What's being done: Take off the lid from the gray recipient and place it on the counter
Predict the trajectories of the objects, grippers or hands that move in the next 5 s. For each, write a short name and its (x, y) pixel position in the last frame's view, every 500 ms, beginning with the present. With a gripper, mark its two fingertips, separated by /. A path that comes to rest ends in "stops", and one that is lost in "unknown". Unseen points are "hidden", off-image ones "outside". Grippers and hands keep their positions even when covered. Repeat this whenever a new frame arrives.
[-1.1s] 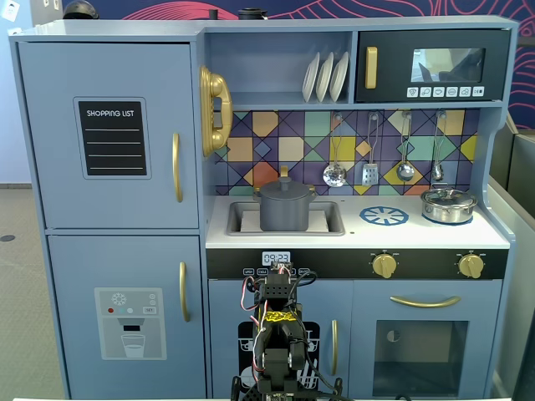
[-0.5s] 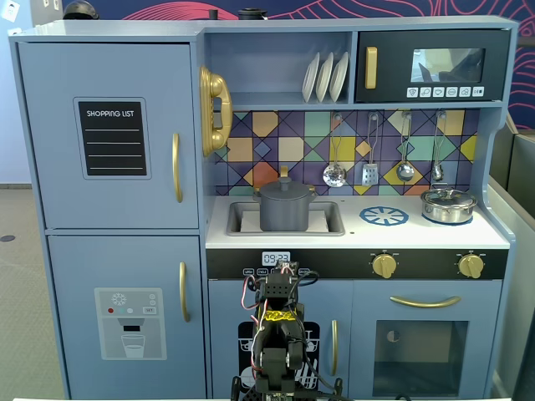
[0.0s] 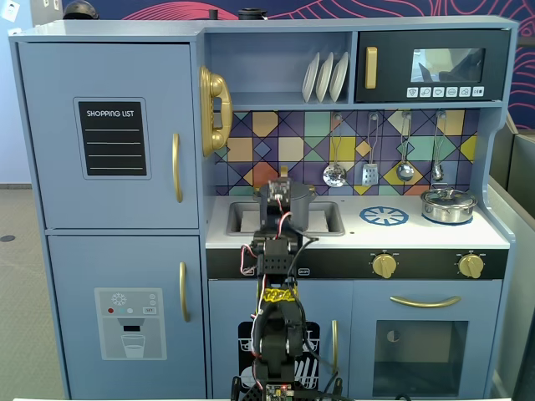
gray pot lid: (284, 189) (284, 189) (284, 189) (284, 189) (284, 189) (307, 186) (336, 182) (362, 184) (377, 206) (378, 216) (376, 223)
black robot gripper: (283, 212)/(277, 212) (289, 195)/(273, 195) (291, 188)/(273, 188) (290, 185)/(276, 185) (289, 183)/(279, 183) (313, 180)/(303, 180) (342, 177)/(332, 175) (368, 178)/(359, 176) (382, 200)/(372, 198) (383, 210)/(373, 208) (382, 217)/(371, 215)

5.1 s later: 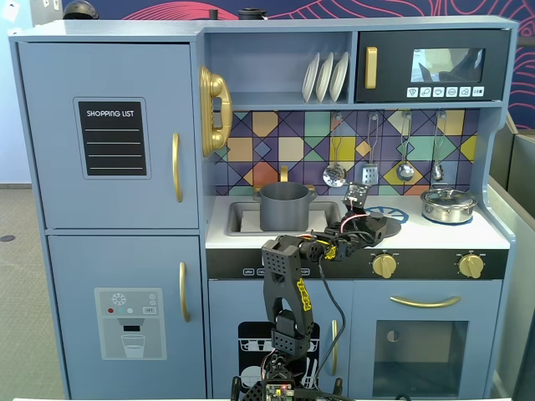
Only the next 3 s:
black robot gripper: (381, 219)/(371, 216) (373, 212)/(358, 209) (364, 206)/(344, 202) (331, 233)/(315, 230) (282, 283)/(277, 283) (280, 292)/(275, 292) (280, 292)/(275, 292)

